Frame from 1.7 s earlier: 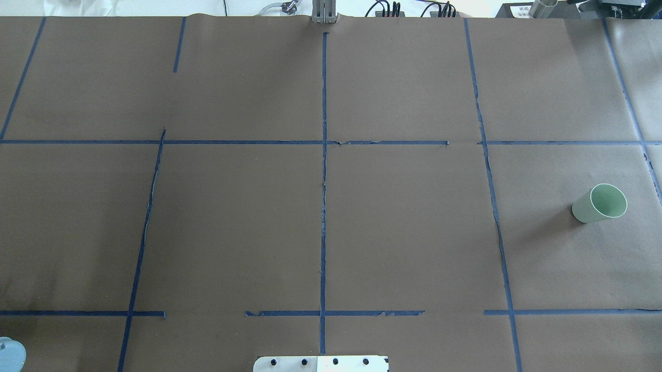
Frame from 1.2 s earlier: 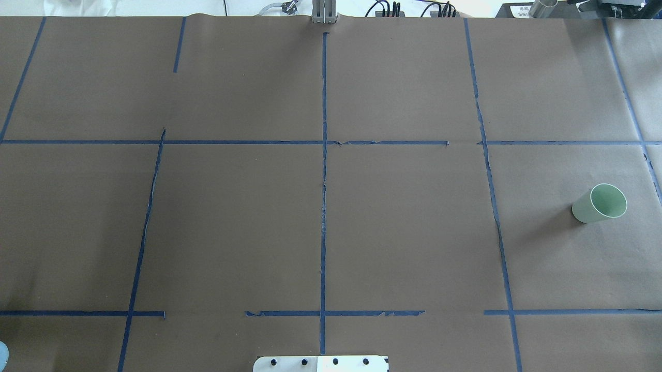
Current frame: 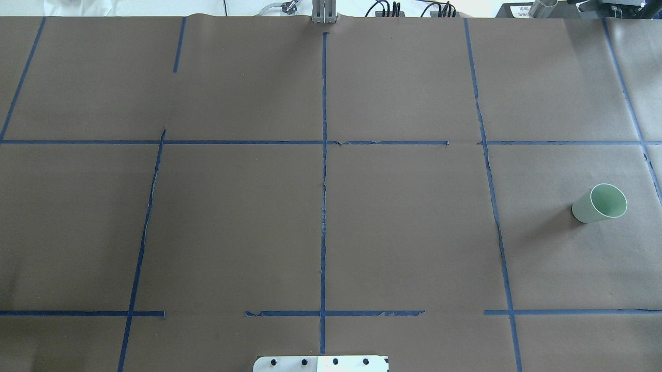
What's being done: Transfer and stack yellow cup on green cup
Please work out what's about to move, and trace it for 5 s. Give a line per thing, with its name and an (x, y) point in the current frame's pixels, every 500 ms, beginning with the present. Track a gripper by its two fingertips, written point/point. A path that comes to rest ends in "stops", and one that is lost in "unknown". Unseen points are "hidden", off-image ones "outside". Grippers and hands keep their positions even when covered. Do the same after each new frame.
yellow cup: hidden hidden hidden hidden hidden hidden hidden hidden hidden (99, 11) (208, 46)
robot's left gripper: outside outside outside outside outside outside outside outside outside (108, 12)/(140, 17) (206, 47)/(240, 51)
robot's right gripper: outside outside outside outside outside outside outside outside outside outside (611, 126)/(647, 122)

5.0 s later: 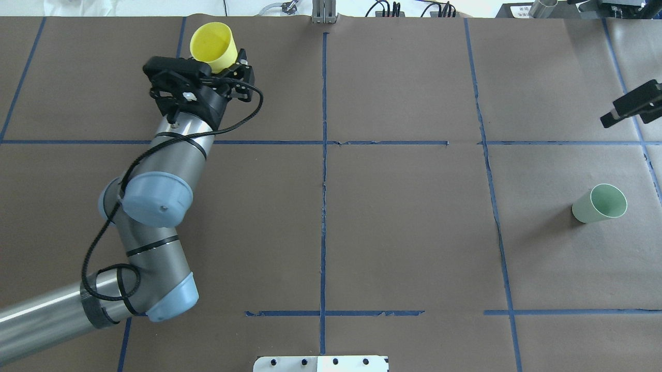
yellow cup: (215, 49) (267, 59) (293, 77) (303, 89) (305, 92) (305, 92) (305, 92) (305, 92) (305, 92) (305, 92) (302, 87)
robot's left gripper: (210, 48)/(244, 52) (257, 62)/(290, 62) (280, 79)/(313, 79) (289, 91)/(322, 91) stops
robot's right gripper: (605, 124)/(642, 120) (523, 95)/(567, 95) (437, 74)/(486, 80) (351, 50)/(400, 56) (316, 55)/(366, 60) (311, 71)/(358, 73) (305, 88)/(349, 86) (312, 94)/(341, 92) (317, 96)/(336, 95) (320, 97)/(332, 97) (325, 96)/(326, 96)

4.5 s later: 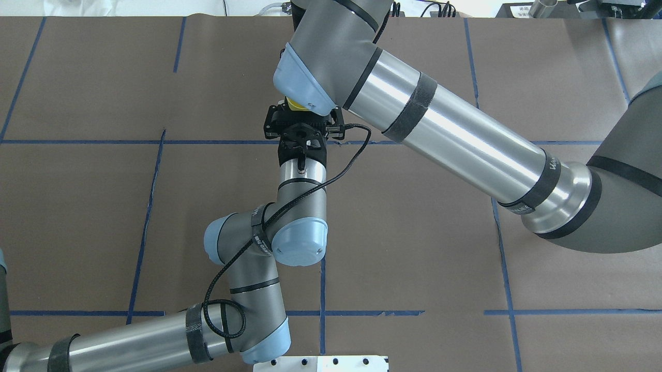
yellow cup: (305, 92) (302, 86) (299, 81) (291, 11) (315, 1) (404, 30) (490, 70) (570, 110) (616, 157) (633, 179) (634, 181)
robot's left gripper: (291, 93)/(323, 93) (289, 93)/(322, 94) (282, 98)/(326, 100) (279, 103)/(323, 105) (276, 99)/(320, 103) (250, 70)/(295, 77) (220, 66)/(263, 73) (176, 81)/(219, 86) (142, 102)/(188, 104) stops
robot's right gripper: (321, 97)/(331, 97) (325, 95)/(326, 95) (321, 72)/(322, 72) outside outside (427, 24)/(428, 24) (522, 64)/(524, 64) (595, 107)/(596, 107) (638, 150)/(640, 150) (656, 175)/(658, 174) (657, 179)/(658, 178)

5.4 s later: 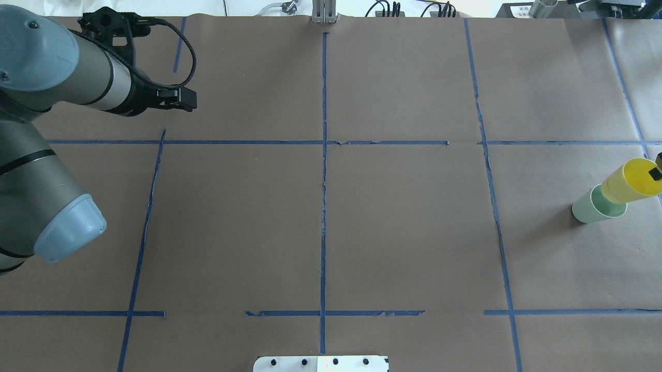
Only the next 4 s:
yellow cup: (633, 181) (607, 199) stops
robot's left gripper: (142, 106)/(189, 106) (143, 106)/(190, 106) (144, 107)/(191, 107) (139, 117)/(184, 124) (55, 106)/(98, 122) outside outside outside outside
robot's right gripper: (655, 177)/(656, 177) (649, 179)/(661, 176) (643, 180)/outside outside outside stops

